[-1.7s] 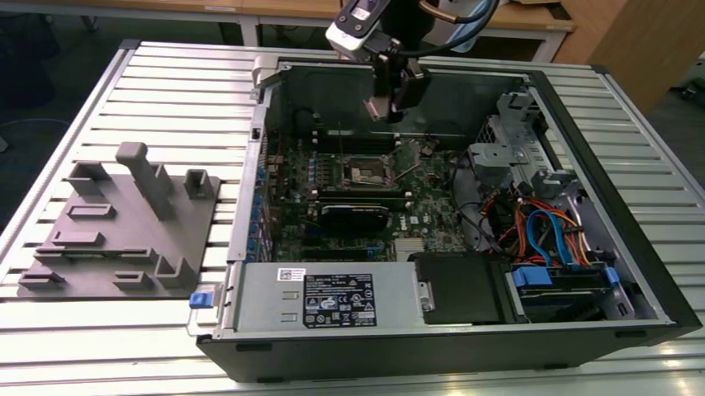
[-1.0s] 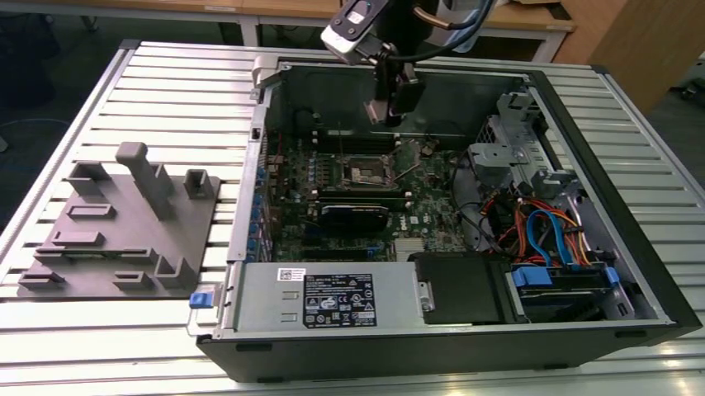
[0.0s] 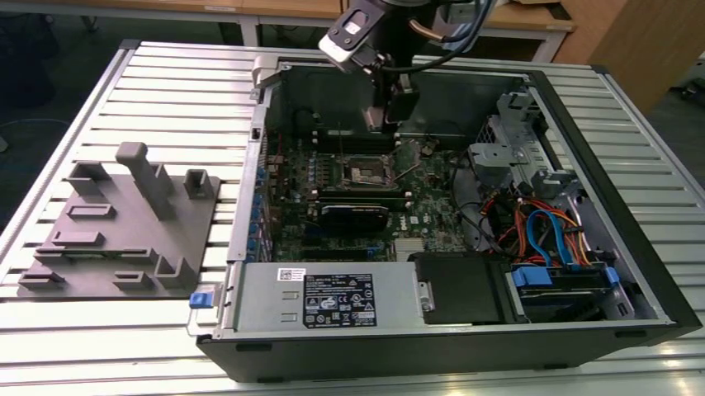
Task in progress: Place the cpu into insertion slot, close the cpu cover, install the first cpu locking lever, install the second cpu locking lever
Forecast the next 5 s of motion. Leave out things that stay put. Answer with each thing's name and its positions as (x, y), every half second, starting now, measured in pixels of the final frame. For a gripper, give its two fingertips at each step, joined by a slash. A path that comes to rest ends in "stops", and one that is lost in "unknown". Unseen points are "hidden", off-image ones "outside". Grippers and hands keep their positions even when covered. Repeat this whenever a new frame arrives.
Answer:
silver CPU chip: (380, 118) (379, 122) (378, 125) (377, 129) (377, 129) (377, 129) (377, 130) (376, 131) (376, 133) stops
gripper: (385, 141)/(378, 119) (384, 145)/(378, 123) (382, 149)/(377, 128) (382, 151)/(377, 130) (382, 152)/(377, 130) (382, 152)/(377, 130) (381, 152)/(377, 131) (381, 154)/(377, 133) (380, 159)/(376, 137) stops

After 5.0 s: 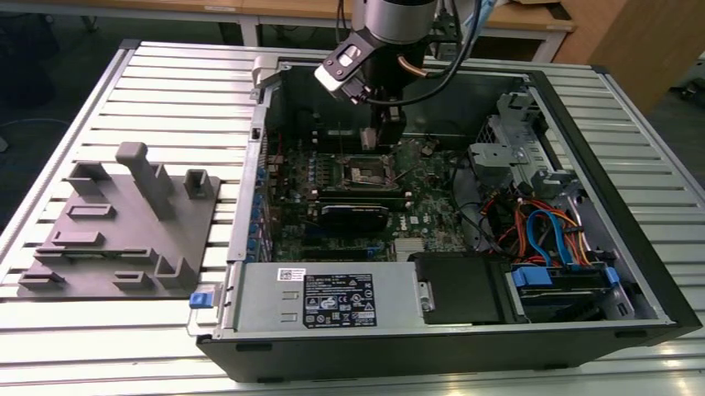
silver CPU chip: (374, 137) (374, 139) (374, 141) (373, 143) (373, 147) (372, 150) (371, 154) (371, 158) stops
gripper: (379, 160)/(376, 139) (379, 160)/(376, 139) (379, 162)/(375, 141) (378, 166)/(375, 145) (378, 170)/(375, 149) (377, 173)/(374, 152) (375, 177)/(372, 156) (373, 180)/(370, 160) (371, 183)/(368, 163) stops

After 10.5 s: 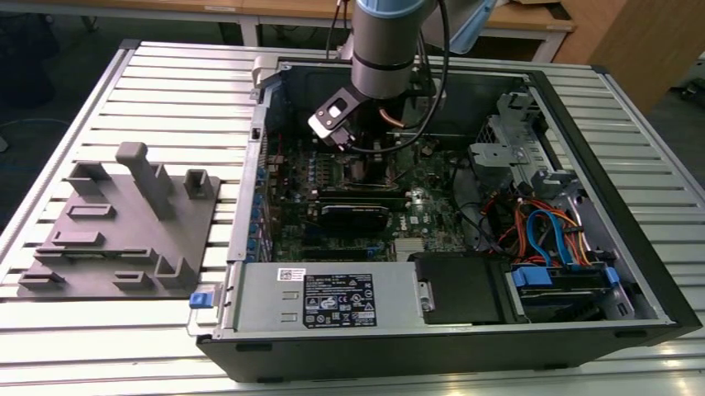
gripper: (368, 191)/(365, 171) (368, 193)/(365, 170) (368, 192)/(365, 169) (368, 190)/(365, 167) (369, 187)/(366, 164) (368, 183)/(366, 168) (368, 180)/(367, 172) stops

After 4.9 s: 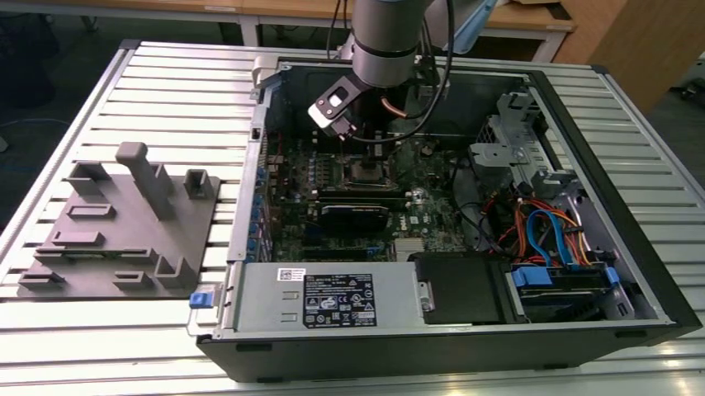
gripper: (367, 175)/(367, 175) (367, 175)/(367, 175) (367, 173)/(367, 173) (368, 171)/(368, 171) (368, 169)/(368, 169) (369, 165)/(369, 165) (369, 161)/(369, 161) (370, 157)/(370, 157) (371, 154)/(371, 154) (371, 150)/(371, 150) (372, 148)/(372, 148)

